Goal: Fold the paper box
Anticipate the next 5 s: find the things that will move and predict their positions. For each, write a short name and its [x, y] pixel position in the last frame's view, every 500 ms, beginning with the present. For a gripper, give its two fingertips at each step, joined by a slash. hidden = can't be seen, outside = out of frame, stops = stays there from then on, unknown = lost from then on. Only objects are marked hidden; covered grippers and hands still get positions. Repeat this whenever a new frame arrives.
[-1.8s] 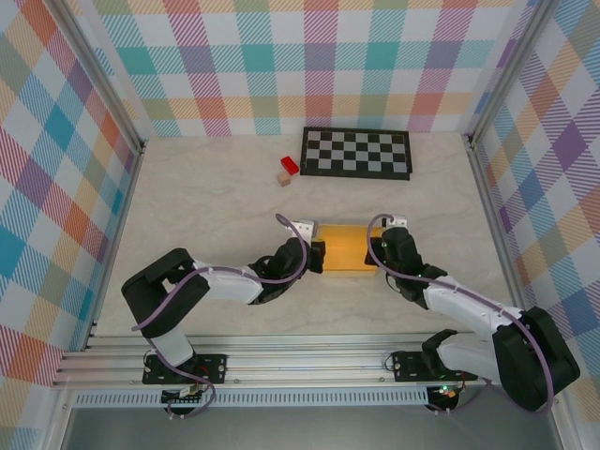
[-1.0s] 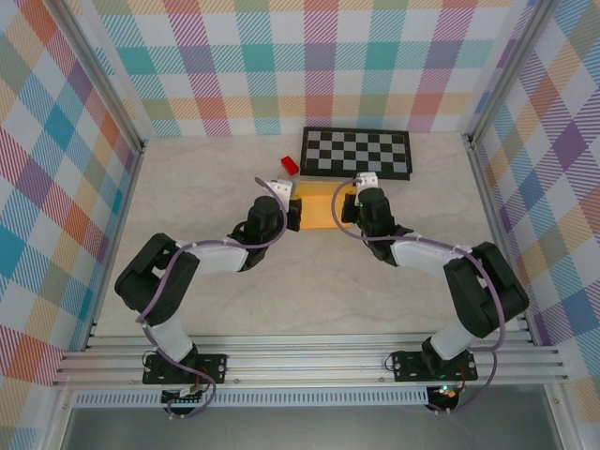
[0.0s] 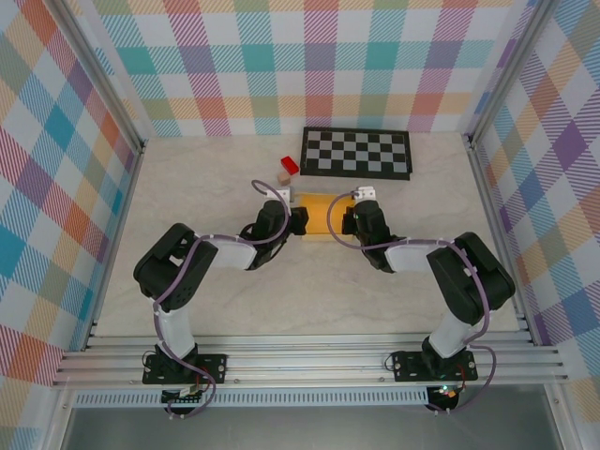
robot's left gripper: [304, 210]/[306, 210] [303, 222]/[312, 222] [279, 220]/[295, 221] [288, 173]/[313, 164] [305, 201]/[322, 195] [305, 211]/[318, 207] [300, 225]/[313, 222] [298, 227]/[311, 224] [298, 228]/[311, 226] [298, 226]/[309, 225] [294, 216]/[314, 215]
robot's right gripper: [351, 208]/[352, 208] [354, 210]/[354, 210] [356, 211]/[357, 211] [356, 211]/[356, 211] [355, 212]/[356, 212] [356, 216]/[356, 216] [355, 237]/[362, 237] [357, 240]/[371, 238] [358, 233]/[367, 232] [356, 231]/[366, 231] [353, 218]/[367, 218]

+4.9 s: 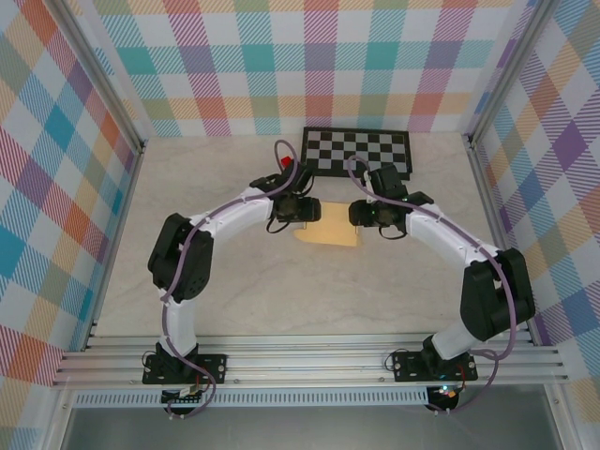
yellow paper box: [331, 223] [331, 223] [330, 222] [329, 221] [330, 222] [330, 221] [329, 220] [329, 218] [330, 214] [331, 211] [330, 208]
robot's left gripper: [295, 215]/[315, 214] [298, 232]/[319, 230] [301, 237]/[322, 235] [301, 238]/[323, 235] [310, 242]/[330, 237] [309, 241]/[325, 238] [307, 241]/[319, 241] [304, 235]/[317, 237] [305, 234]/[317, 236] [304, 230]/[318, 233] [306, 214]/[320, 215]
robot's right gripper: [354, 215]/[367, 214] [352, 234]/[365, 235] [348, 234]/[361, 237] [354, 229]/[367, 231] [349, 229]/[361, 231] [349, 229]/[359, 231] [349, 232]/[359, 234] [348, 230]/[357, 231] [349, 230]/[357, 231] [351, 230]/[359, 231] [349, 218]/[358, 220]

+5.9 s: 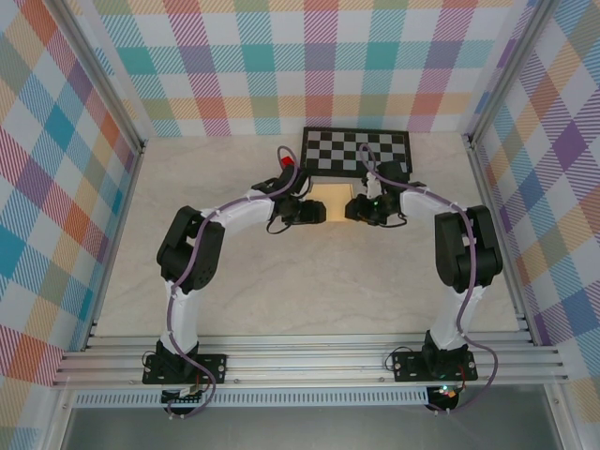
yellow paper box: [329, 203] [329, 218] [330, 225] stops
robot's left gripper: [305, 219]/[322, 218] [307, 237]/[324, 237] [303, 243]/[322, 244] [285, 219]/[307, 218] [298, 207]/[318, 210] [304, 212]/[318, 214] stops
robot's right gripper: [345, 216]/[353, 219] [350, 230]/[358, 233] [354, 233]/[362, 236] [353, 231]/[362, 233] [353, 229]/[363, 231] [352, 231]/[360, 233] [353, 232]/[360, 233] [352, 228]/[359, 230] [354, 231]/[363, 233] [359, 222]/[370, 222] [356, 218]/[368, 219]

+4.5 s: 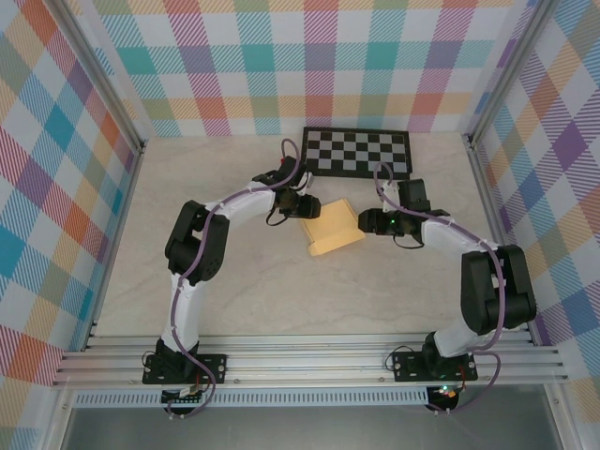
robot's left gripper: [303, 213]/[316, 214] [305, 211]/[318, 213] [305, 211]/[318, 213] [306, 210]/[319, 212] [307, 209]/[320, 212] [293, 186]/[313, 188] [301, 237]/[322, 232] [306, 240]/[326, 235] [311, 241]/[330, 236] [315, 241]/[331, 235] [321, 242]/[333, 234]
robot's right gripper: [359, 222]/[370, 222] [356, 218]/[368, 219] [357, 234]/[365, 236] [357, 235]/[366, 237] [361, 220]/[372, 222] [357, 217]/[368, 218] [352, 218]/[362, 220] [350, 222]/[361, 224] [349, 223]/[360, 225] [351, 222]/[361, 224] [354, 220]/[364, 222]

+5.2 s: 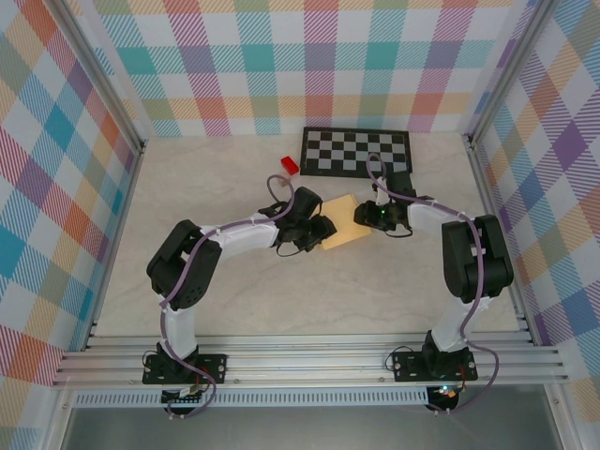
robot's left gripper: [322, 242]/[333, 234] [321, 240]/[332, 234] [323, 239]/[334, 230] [324, 238]/[334, 229] [317, 237]/[328, 231] [311, 234]/[322, 232] [305, 230]/[316, 230] [301, 230]/[314, 231] [299, 219]/[314, 219] [308, 185]/[324, 186] [308, 195]/[324, 198]

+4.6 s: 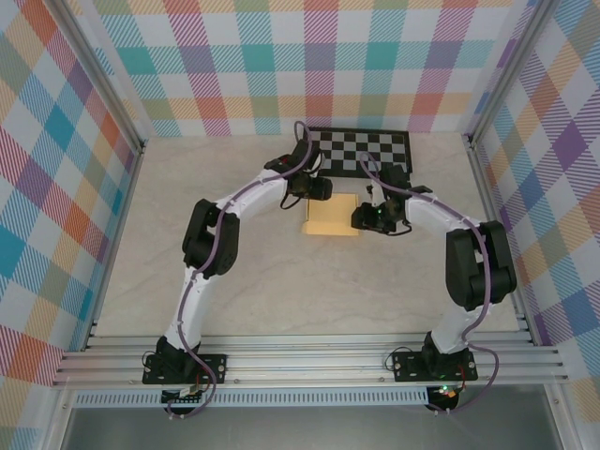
yellow paper box: [332, 215] [333, 212] [335, 205] [332, 203] [330, 209] [322, 218] [321, 219] [314, 231] stops
robot's left gripper: [309, 190]/[325, 191] [308, 196]/[323, 198] [305, 195]/[322, 197] [294, 202]/[313, 201] [299, 205]/[317, 202] [282, 225]/[302, 221] [279, 234]/[299, 229] [287, 219]/[307, 216] [277, 230]/[298, 226] [287, 241]/[306, 237] [278, 251]/[299, 246]
robot's right gripper: [353, 225]/[365, 227] [352, 230]/[363, 233] [362, 215]/[376, 215] [349, 173]/[361, 172] [342, 200]/[353, 201] [345, 199]/[357, 200] [325, 195]/[336, 195] [332, 223]/[343, 224] [332, 212]/[344, 213] [332, 217]/[344, 220] [331, 220]/[343, 223]

